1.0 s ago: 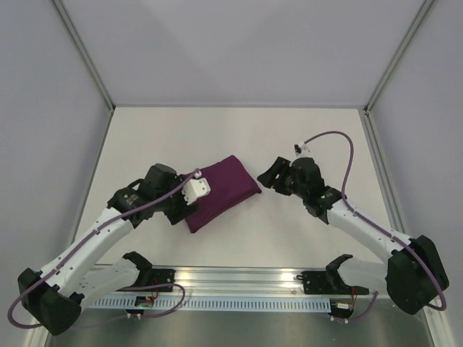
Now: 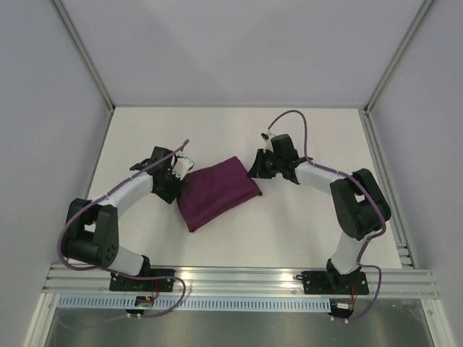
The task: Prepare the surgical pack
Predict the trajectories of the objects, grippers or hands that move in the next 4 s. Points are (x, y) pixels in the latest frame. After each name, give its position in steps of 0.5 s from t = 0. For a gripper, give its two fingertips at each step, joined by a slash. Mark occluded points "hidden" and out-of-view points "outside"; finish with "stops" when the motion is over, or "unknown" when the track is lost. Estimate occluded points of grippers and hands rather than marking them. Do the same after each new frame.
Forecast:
folded purple cloth: (218, 192) (219, 194) (219, 194) (219, 194) (219, 194) (222, 194) (238, 189) (286, 171) (306, 164)
robot's left gripper: (163, 192)/(174, 200) (157, 187)/(170, 196) (170, 173)/(186, 185) (178, 189)/(184, 193) (167, 180)/(181, 189) (176, 204)/(186, 214) (169, 195)/(182, 207) (163, 191)/(176, 203) (158, 189)/(172, 201)
robot's right gripper: (248, 175)/(249, 175) (255, 183)/(265, 183) (249, 180)/(261, 181) (254, 182)/(254, 182) (252, 182)/(260, 183) (249, 189)/(254, 189) (261, 186)/(262, 186) (319, 169)/(320, 169) (347, 148)/(371, 159)

